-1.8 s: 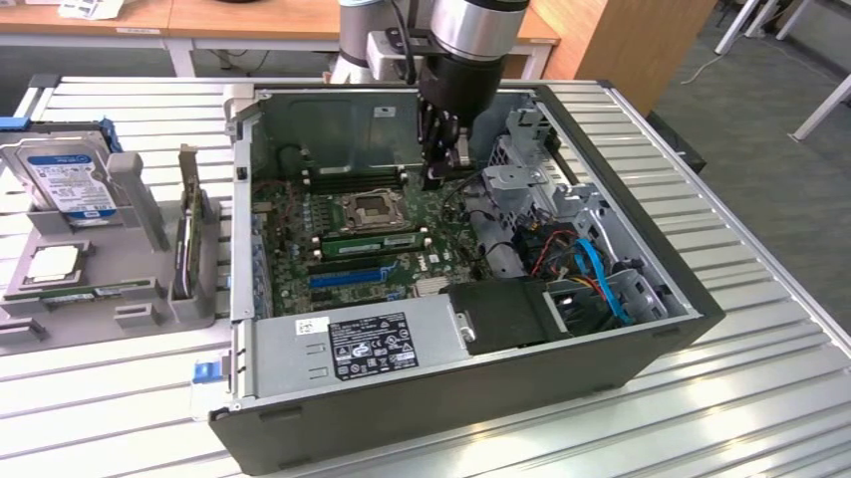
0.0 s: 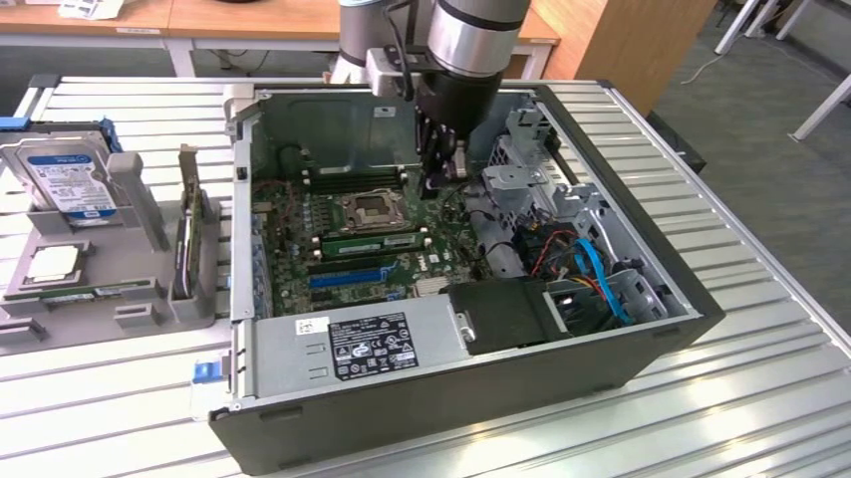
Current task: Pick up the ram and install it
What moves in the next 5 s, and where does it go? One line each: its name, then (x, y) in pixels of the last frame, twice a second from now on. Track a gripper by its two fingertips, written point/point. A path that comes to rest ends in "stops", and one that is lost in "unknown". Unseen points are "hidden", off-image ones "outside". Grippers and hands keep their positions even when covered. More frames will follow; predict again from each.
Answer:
black robot gripper: (428, 198)/(425, 193) (427, 201)/(425, 195) (426, 204)/(424, 198) (425, 206)/(423, 201) (424, 209)/(422, 204) (424, 212)/(421, 207) (423, 214)/(421, 209) (423, 217)/(420, 212) stops

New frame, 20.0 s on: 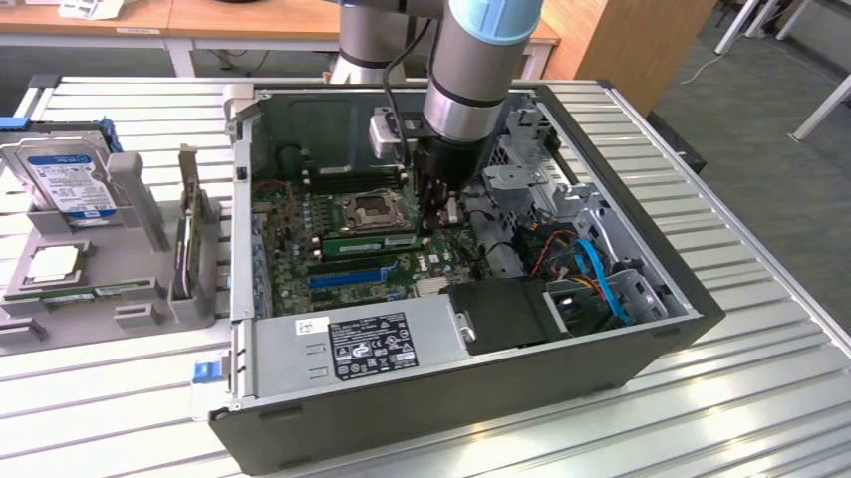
black robot gripper: (425, 236)/(423, 231) (425, 236)/(423, 231) (426, 235)/(423, 230) (427, 230)/(424, 225) (427, 227)/(424, 222) (428, 226)/(425, 220) (426, 225)/(424, 219) (418, 226)/(416, 220) (409, 226)/(407, 221) (401, 227)/(399, 222) (392, 228)/(391, 223)

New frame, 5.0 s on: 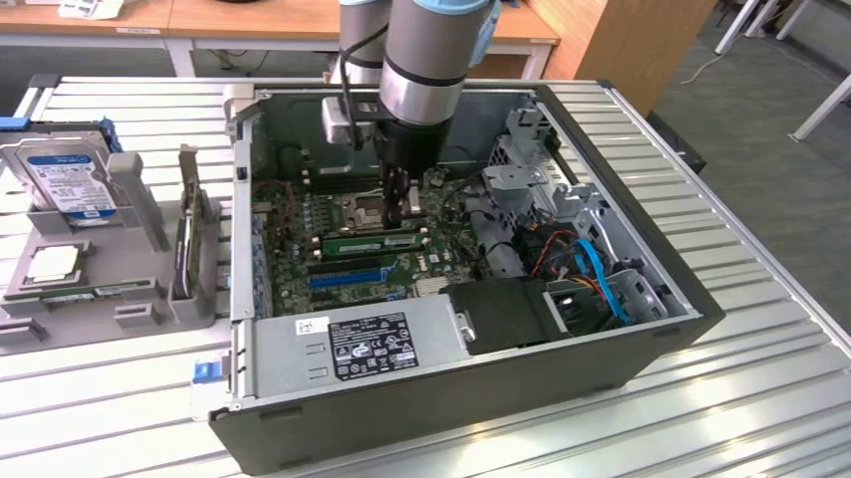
black robot gripper: (392, 228)/(391, 223) (381, 230)/(380, 225) (371, 231)/(369, 226) (363, 232)/(362, 227) (359, 232)/(357, 227) stops

